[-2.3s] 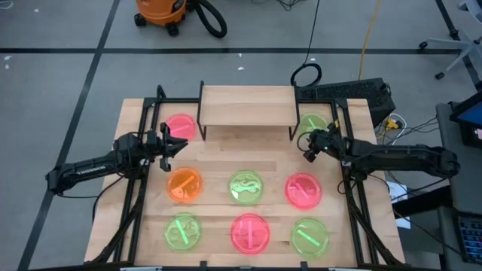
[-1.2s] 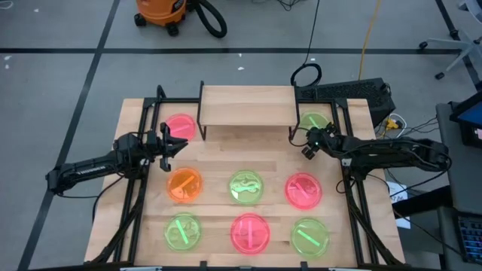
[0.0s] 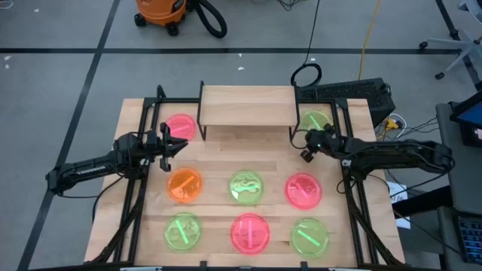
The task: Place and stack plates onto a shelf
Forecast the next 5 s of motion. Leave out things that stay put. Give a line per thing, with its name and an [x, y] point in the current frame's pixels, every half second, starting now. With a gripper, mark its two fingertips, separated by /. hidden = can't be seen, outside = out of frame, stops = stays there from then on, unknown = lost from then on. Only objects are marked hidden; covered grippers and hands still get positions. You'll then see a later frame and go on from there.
translucent green plate: [316, 124] [316, 124] [319, 123] [318, 124] [314, 123] [316, 119] [316, 109] [313, 99] [294, 99] [279, 101] [273, 104]
robot's right gripper: [306, 139]/[308, 137] [309, 138]/[314, 132] [312, 135]/[313, 134] [307, 133]/[307, 133] [305, 130]/[305, 130] [309, 124]/[309, 124] [309, 115]/[309, 115] [312, 103]/[312, 103] [289, 105]/[289, 105] [269, 108]/[269, 108] [263, 116]/[263, 116]

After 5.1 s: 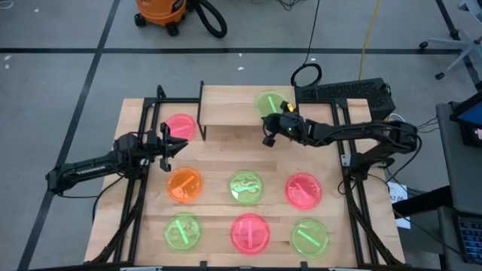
robot's right gripper: [262, 117]/[262, 117] [263, 113]/[264, 112] [262, 114]/[263, 113] [275, 119]/[278, 112] [277, 116]/[280, 110] [274, 116]/[274, 116] [267, 119]/[267, 119] [264, 118]/[264, 118] [260, 120]/[260, 120] stops

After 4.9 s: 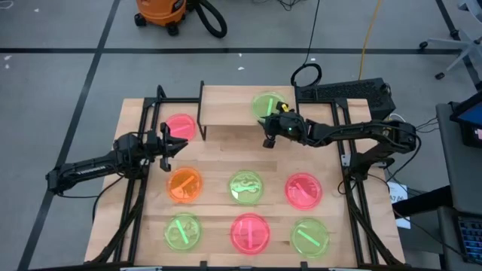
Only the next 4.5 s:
robot's left gripper: [188, 141]/[189, 144] [188, 141]/[189, 144] [188, 141]/[189, 144] [187, 139]/[187, 142] [169, 131]/[169, 134] [191, 133]/[192, 135] [208, 157]/[208, 161] [200, 189]/[200, 193] [191, 203]/[191, 207] [191, 203]/[191, 206]
robot's right gripper: [258, 120]/[259, 117] [266, 130]/[267, 127] [287, 143]/[288, 139] [298, 131]/[300, 128] stops

